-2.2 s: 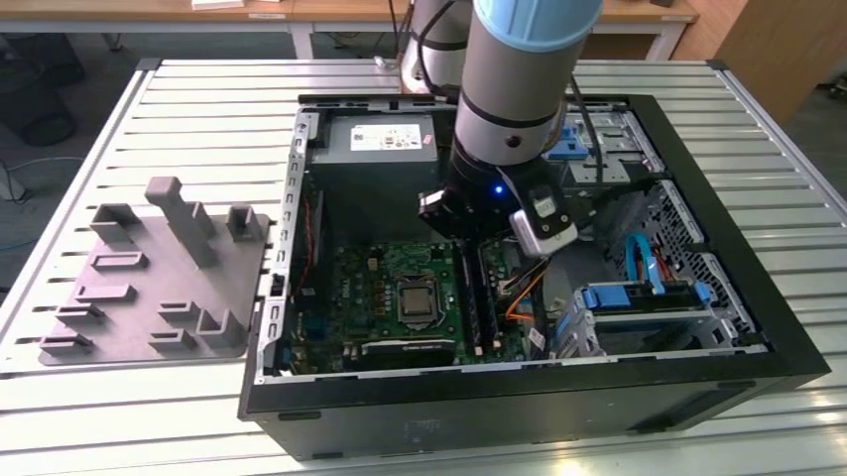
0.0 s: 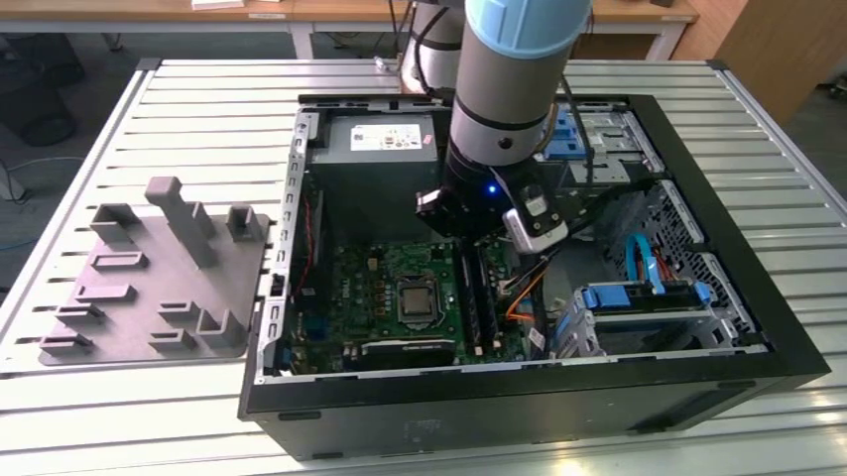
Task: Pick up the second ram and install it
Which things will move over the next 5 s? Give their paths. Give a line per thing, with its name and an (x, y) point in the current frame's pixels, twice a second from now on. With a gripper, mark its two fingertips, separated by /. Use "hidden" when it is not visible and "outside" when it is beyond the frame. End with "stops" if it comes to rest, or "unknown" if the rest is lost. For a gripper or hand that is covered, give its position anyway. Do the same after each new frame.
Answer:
gripper: (466, 253)/(466, 253) (468, 265)/(468, 265) (471, 280)/(470, 280) (473, 296)/(473, 296) (476, 312)/(475, 312) (478, 331)/(478, 331) (480, 345)/(480, 345) (480, 343)/(480, 343) (483, 335)/(483, 335) (480, 318)/(480, 318) (476, 299)/(476, 299)

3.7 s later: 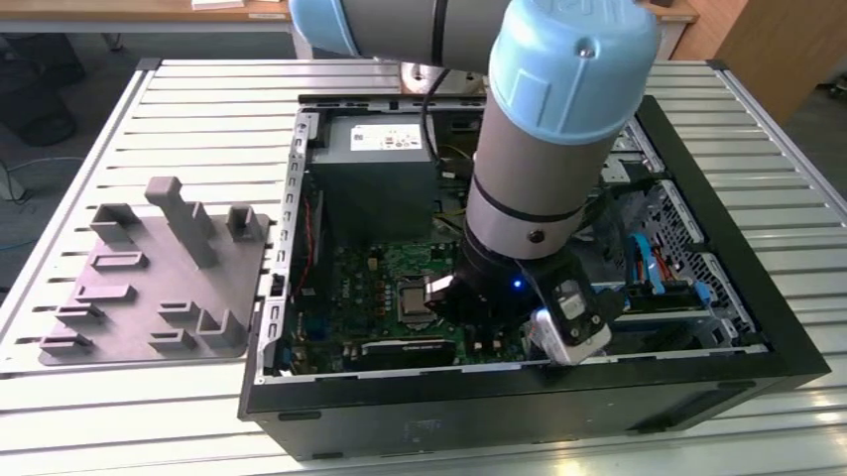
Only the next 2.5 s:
gripper: (482, 340)/(481, 340) (482, 329)/(482, 329) (478, 310)/(478, 310) (475, 293)/(475, 293) (476, 284)/(476, 284) (477, 279)/(477, 279)

